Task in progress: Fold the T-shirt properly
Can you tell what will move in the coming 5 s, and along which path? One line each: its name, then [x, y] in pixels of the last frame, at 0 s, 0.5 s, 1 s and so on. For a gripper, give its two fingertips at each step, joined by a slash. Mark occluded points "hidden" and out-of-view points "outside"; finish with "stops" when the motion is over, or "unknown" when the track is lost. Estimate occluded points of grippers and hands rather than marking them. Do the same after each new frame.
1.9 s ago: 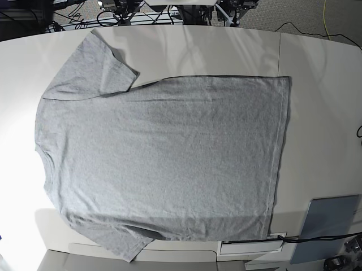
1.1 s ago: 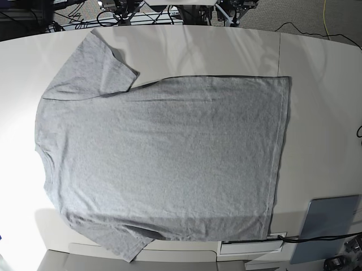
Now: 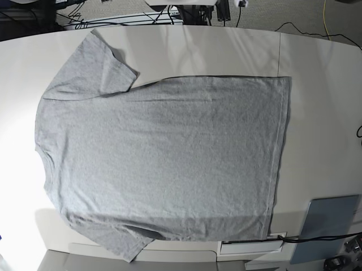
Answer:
robot's left gripper: outside [267, 11]/[259, 8] [278, 74]/[269, 65] [270, 83]/[262, 72] [276, 99]/[268, 89] [269, 93]/[268, 92] [269, 93]/[268, 92] [269, 93]/[268, 92] [269, 93]/[268, 92] [269, 93]/[268, 92] [267, 90]/[266, 89]
robot's right gripper: outside outside [67, 36]/[61, 40] [59, 59]/[53, 62] [69, 55]/[55, 67] [73, 53]/[60, 67] [59, 56]/[51, 72] [71, 65]/[67, 80] [83, 69]/[79, 85] [79, 76]/[75, 89] [70, 70]/[69, 71]

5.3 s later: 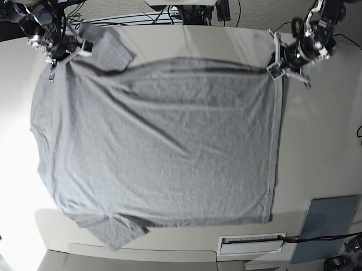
grey T-shirt: [153, 139] [157, 140] [160, 142] [164, 143] [164, 145] [165, 147] stops
robot's left gripper: [267, 71]/[266, 70] [280, 42]/[279, 41] [292, 64]/[291, 63] [296, 92]/[295, 92] [293, 107]/[292, 106] [290, 106]/[289, 106] [290, 109]/[289, 108] [290, 110]/[289, 110] [290, 112]/[289, 111] [292, 121]/[289, 119] [297, 121]/[283, 113]
robot's right gripper: [66, 56]/[66, 58] [65, 37]/[65, 38] [59, 65]/[59, 66] [63, 111]/[62, 112] [63, 113]/[62, 115] [72, 131]/[72, 132] [75, 143]/[74, 145] [78, 141]/[78, 142] [76, 141]/[75, 142] [77, 139]/[76, 141] [72, 138]/[63, 149]

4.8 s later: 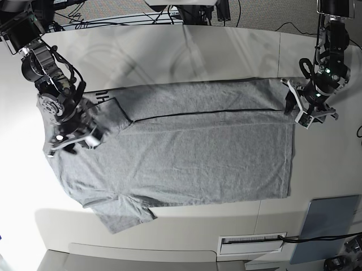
grey T-shirt: [165, 149] [165, 149] [165, 149] [161, 133] [157, 114] [160, 98] [162, 94] stops
robot's left gripper: [301, 125]/[287, 116] [286, 97]/[285, 97] [274, 107]/[273, 107] [273, 88]/[272, 88] [272, 61]/[271, 61] [274, 47]/[274, 46] [294, 78]/[287, 75] [304, 132]/[292, 131] [301, 156]/[291, 157] [289, 151]/[279, 151] [283, 149]/[282, 149]
robot's right gripper: [79, 138]/[71, 150] [58, 133]/[58, 133] [65, 110]/[65, 110] [63, 94]/[63, 95] [54, 58]/[54, 58] [51, 45]/[51, 45] [38, 75]/[38, 75] [56, 116]/[42, 121] [78, 110]/[65, 117] [80, 115]/[67, 122] [74, 144]/[53, 151]

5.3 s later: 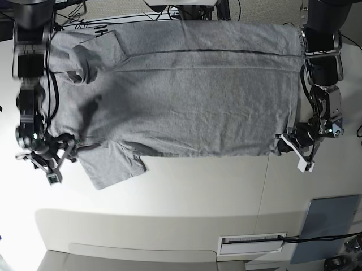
grey T-shirt: [162, 94] [163, 95] [163, 95] [165, 94] [167, 84] [165, 72] [162, 69] stops
robot's left gripper: [280, 149]/[280, 149] [280, 149]/[279, 149] [280, 149]/[279, 149] [278, 155]/[277, 155] [287, 127]/[286, 127] [284, 96]/[283, 96] [284, 86]/[283, 86] [292, 86]/[291, 85] [291, 82]/[290, 81] [302, 79]/[291, 77] [291, 76]/[283, 75]
robot's right gripper: [76, 154]/[57, 160] [99, 157]/[82, 159] [93, 159]/[92, 159] [73, 168]/[72, 168] [59, 134]/[58, 135] [53, 94]/[52, 94] [52, 72]/[51, 72] [50, 66]/[49, 67] [55, 61]/[45, 67] [53, 74]/[41, 80] [53, 76]/[41, 82]

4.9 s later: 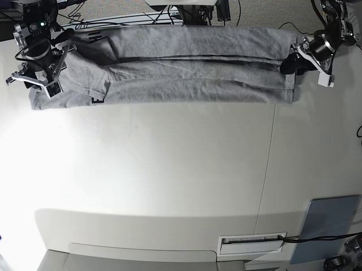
grey T-shirt: [162, 67] [186, 68] [181, 68] [171, 68] [161, 67] stops
robot's left gripper: [293, 75]/[283, 75] [303, 79]/[301, 79] [294, 88]/[291, 87] [216, 83]/[213, 82] [186, 78]/[184, 77] [187, 89]/[171, 81] [198, 79]/[183, 69] [185, 83]/[185, 82] [162, 106]/[162, 105] [187, 112]/[187, 112] [177, 94]/[177, 94]
robot's right gripper: [53, 76]/[41, 82] [56, 78]/[44, 84] [57, 81]/[46, 87] [58, 81]/[46, 87] [58, 81]/[46, 87] [58, 83]/[47, 89] [55, 88]/[43, 94] [54, 86]/[42, 92] stops

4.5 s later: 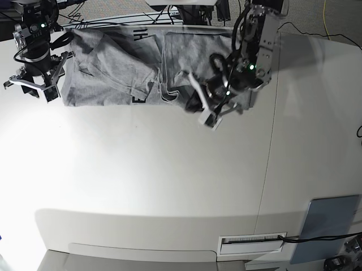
grey T-shirt: [159, 67] [159, 67] [159, 67] [159, 67] [159, 67] [160, 68] [158, 68] [152, 68] [141, 68] [158, 69] [171, 70]
robot's left gripper: [187, 112]/[187, 112] [177, 94]/[177, 94] [168, 124]/[167, 123] [204, 120]/[192, 112] [209, 114]/[197, 106] [210, 114]/[198, 106] [212, 112]/[199, 104] [211, 100]/[199, 92] [220, 97]/[207, 89] [231, 76]/[218, 70] [230, 72]/[217, 66]
robot's right gripper: [51, 85]/[39, 90] [51, 85]/[39, 91] [58, 78]/[38, 87] [76, 60]/[58, 65] [80, 61]/[66, 61] [98, 59]/[84, 59] [103, 64]/[94, 65] [71, 65]/[69, 65] [84, 76]/[82, 76] [169, 75]/[167, 77] [203, 63]/[201, 64]

